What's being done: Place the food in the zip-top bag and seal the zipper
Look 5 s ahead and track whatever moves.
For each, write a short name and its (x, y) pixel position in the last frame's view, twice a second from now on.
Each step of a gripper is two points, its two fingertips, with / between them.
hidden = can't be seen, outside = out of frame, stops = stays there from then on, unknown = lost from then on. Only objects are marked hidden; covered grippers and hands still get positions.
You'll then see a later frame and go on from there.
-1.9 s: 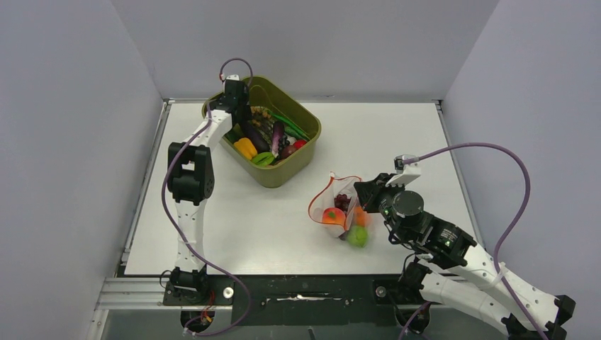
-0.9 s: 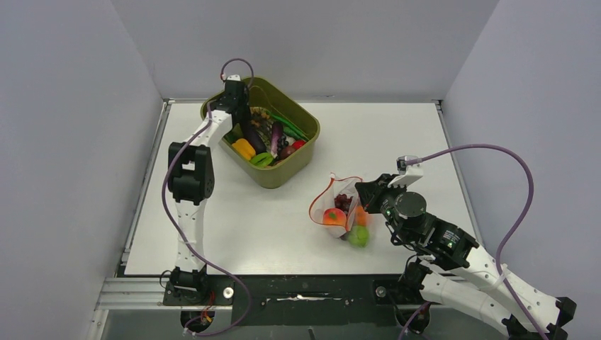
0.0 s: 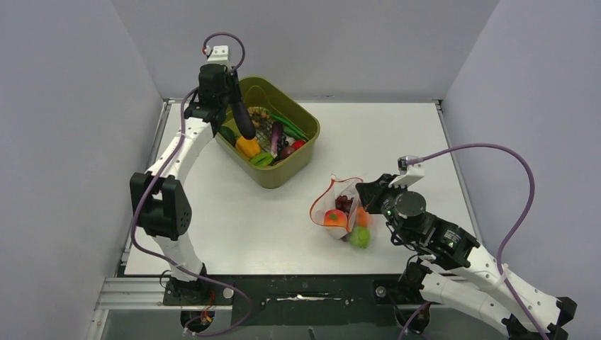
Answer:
dark purple eggplant: (241, 116) (252, 116) (277, 148) (299, 167) (319, 183) (326, 191) (330, 200) (332, 199) (322, 198) (319, 201) (315, 202)
clear zip-top bag with orange zipper: (342, 212) (337, 209) (334, 212) (331, 211) (328, 210) (330, 211) (334, 212) (333, 211) (333, 214) (330, 214) (325, 214)
robot's left gripper: (230, 87)/(237, 86) (237, 87)/(245, 87) (266, 117)/(273, 118) (294, 137)/(300, 140) (314, 154)/(320, 157) (323, 164)/(329, 167) (331, 177)/(337, 182) (328, 186)/(337, 194) (325, 168)/(337, 178) (303, 160)/(315, 169) (302, 178)/(311, 184)
robot's right gripper: (359, 184)/(359, 184) (357, 181)/(357, 181) (351, 182)/(351, 182) (344, 181)/(344, 181) (342, 180)/(342, 180) (342, 180)/(342, 180) (343, 181)/(343, 181) (345, 180)/(345, 180) (344, 182)/(344, 182) (341, 185)/(341, 185) (338, 185)/(338, 185)

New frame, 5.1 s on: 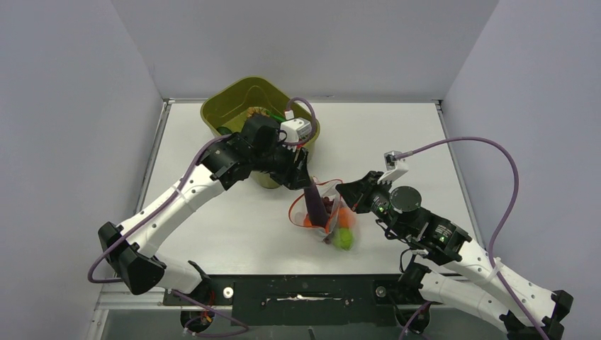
dark purple eggplant: (315, 201) (315, 201) (316, 205) (320, 202) (325, 203) (331, 206) (333, 205) (334, 203) (333, 205) (332, 206) (338, 205)
clear zip-top bag with orange zipper: (324, 214) (326, 213) (327, 215) (328, 214) (331, 214) (333, 215) (337, 214) (342, 212) (338, 213) (334, 213) (334, 204)
robot's left gripper: (301, 177)/(310, 183) (301, 175)/(309, 181) (308, 180)/(310, 181) (306, 178)/(307, 179) (307, 181)/(308, 183) (323, 198)/(324, 200) (323, 197)/(329, 209) (304, 183)/(315, 194) (296, 187)/(307, 194) (309, 199)/(309, 199) (324, 179)/(324, 179)
robot's right gripper: (338, 185)/(338, 185) (338, 185)/(338, 185) (337, 186)/(337, 186) (339, 185)/(339, 185) (338, 183)/(338, 183) (337, 182)/(337, 182) (340, 182)/(340, 182) (352, 181)/(352, 181) (350, 182)/(350, 182) (345, 185)/(345, 185) (343, 186)/(343, 186)

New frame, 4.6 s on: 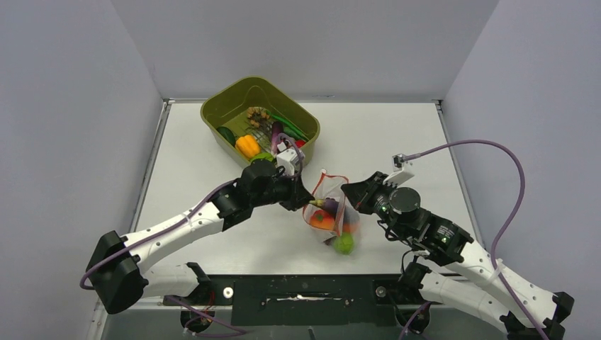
clear zip-top bag with orange zipper: (333, 213) (335, 201) (333, 194) (329, 207) (339, 218) (339, 220) (342, 217) (337, 212) (336, 211) (334, 209) (331, 209)
robot's left gripper: (314, 197)/(314, 197) (323, 175)/(323, 175) (320, 175)/(320, 175) (317, 174)/(319, 175) (301, 161)/(314, 165) (266, 132)/(284, 136) (250, 123)/(265, 125) (257, 125)/(268, 125) (261, 123)/(267, 123) (262, 121)/(267, 121) (260, 121)/(261, 121)
robot's right gripper: (343, 186)/(343, 186) (345, 183)/(345, 183) (354, 180)/(354, 180) (352, 186)/(352, 186) (352, 189)/(352, 189) (356, 191)/(356, 191) (353, 188)/(353, 188) (343, 180)/(343, 180) stops

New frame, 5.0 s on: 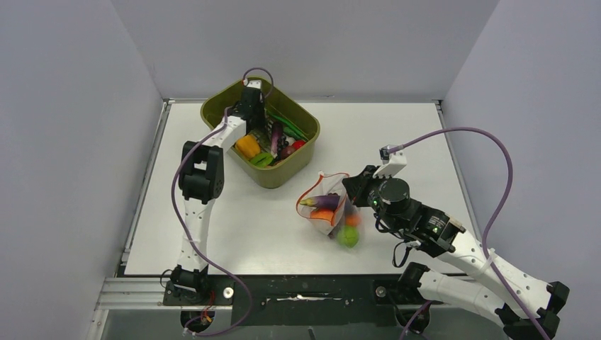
bunch of tan longans on twigs: (259, 119) (261, 115) (262, 109) (263, 102) (277, 107) (302, 132) (311, 156) (311, 168) (309, 180) (300, 193) (309, 209)
robot's left gripper: (260, 121)/(261, 121) (265, 121)/(265, 121) (261, 104)/(261, 104) (259, 107)/(259, 107) (273, 111)/(273, 111) (295, 140)/(295, 140) (313, 174)/(313, 174) (305, 174)/(305, 174) (304, 188)/(304, 188) (295, 200)/(295, 200) (307, 215)/(307, 215)
robot's right gripper: (345, 179)/(345, 179) (347, 179)/(347, 179) (349, 181)/(349, 181) (348, 182)/(348, 182) (343, 183)/(343, 183) (335, 180)/(335, 180) (332, 177)/(332, 177) (333, 178)/(333, 178) (335, 179)/(335, 179) (338, 182)/(338, 182) (332, 187)/(332, 187)

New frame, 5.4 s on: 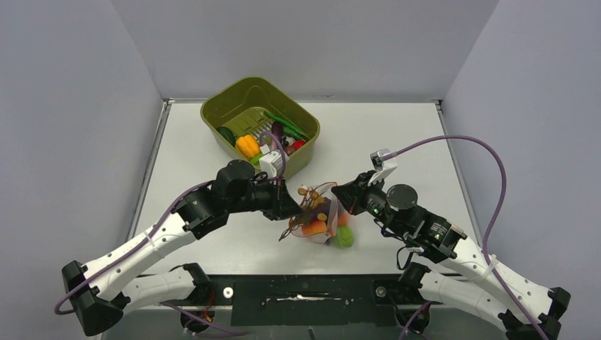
dark purple eggplant: (319, 207) (319, 208) (317, 212) (315, 214) (312, 216) (309, 217) (307, 219) (311, 218) (313, 219) stops
clear zip-top bag with orange zipper: (324, 216) (326, 216) (322, 219) (319, 220) (316, 220) (313, 220) (310, 221) (316, 221) (318, 221) stops
bunch of tan longans on twigs: (307, 209) (311, 214) (310, 216) (308, 217) (305, 218) (302, 219) (300, 220) (305, 220) (306, 219) stops
robot's left gripper: (303, 211)/(303, 211) (309, 219)/(309, 219) (307, 217)/(307, 217) (304, 213)/(304, 213) (302, 212)/(302, 212) (303, 207)/(305, 207) (283, 181)/(292, 183) (285, 208)/(294, 213) (294, 215)/(299, 218) stops
robot's right gripper: (334, 187)/(334, 187) (331, 188)/(331, 188) (328, 191)/(328, 191) (327, 193)/(327, 193) (325, 193)/(325, 193) (309, 200)/(309, 200) (323, 192)/(323, 192) (328, 194)/(328, 194) stops

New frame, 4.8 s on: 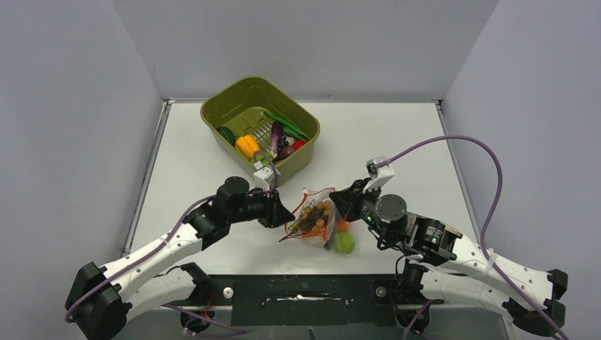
dark purple eggplant: (316, 218) (318, 217) (320, 215) (322, 214) stops
bunch of tan longans on twigs: (309, 220) (313, 219) (317, 218) (321, 218) (325, 217) stops
robot's left gripper: (292, 215)/(294, 216) (305, 207)/(305, 207) (310, 192)/(310, 192) (313, 192)/(313, 192) (316, 197)/(316, 197) (315, 197)/(315, 197) (315, 197)/(315, 197) (314, 198)/(314, 198) (314, 201)/(314, 201) stops
robot's right gripper: (332, 193)/(332, 193) (329, 193)/(329, 193) (334, 189)/(334, 189) (343, 192)/(343, 192) (340, 194)/(345, 194) (337, 203)/(344, 195) (316, 225)/(321, 210) (319, 223)/(322, 216) (317, 200)/(317, 200) (328, 194)/(328, 194) (328, 195)/(332, 194)

